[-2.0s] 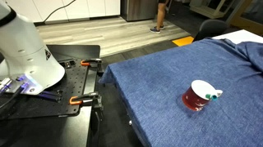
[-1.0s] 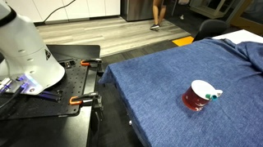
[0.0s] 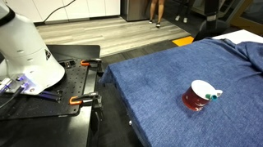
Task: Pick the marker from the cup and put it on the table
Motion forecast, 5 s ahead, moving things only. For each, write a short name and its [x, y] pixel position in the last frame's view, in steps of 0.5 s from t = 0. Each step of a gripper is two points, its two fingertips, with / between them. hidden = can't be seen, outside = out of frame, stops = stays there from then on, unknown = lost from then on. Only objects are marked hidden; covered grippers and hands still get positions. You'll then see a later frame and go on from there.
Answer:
gripper: [213, 29]/[214, 20] [223, 35]/[232, 27] [216, 43]/[226, 36] [210, 45]/[231, 38] [198, 51]/[227, 45] [195, 64]/[222, 59] [195, 73]/[221, 70] [200, 83]/[216, 82] [200, 85]/[214, 85] [201, 87]/[214, 87] [200, 93]/[213, 93]

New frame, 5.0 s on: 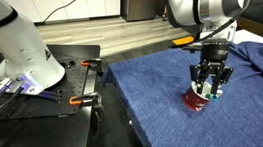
green and white marker: [204, 97] [203, 96] [203, 92] [212, 71] [227, 58] [231, 60] [236, 62] [236, 70] [227, 87] [220, 101] [220, 101]
red and white mug: [199, 96] [199, 96] [198, 93] [197, 90] stops
gripper: [200, 93]/[213, 93] [203, 95]/[210, 96] [205, 92]/[210, 92] [214, 68]/[219, 68] [231, 55]/[238, 54] [232, 57]/[239, 56] [233, 61]/[240, 60] [246, 64]/[253, 63] [242, 75]/[247, 75] [234, 82]/[248, 80] [243, 67]/outside

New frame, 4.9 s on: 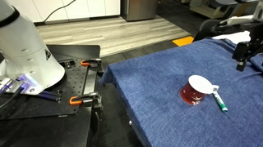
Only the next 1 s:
gripper: [241, 70]/outside [253, 51]/outside [250, 38]/outside

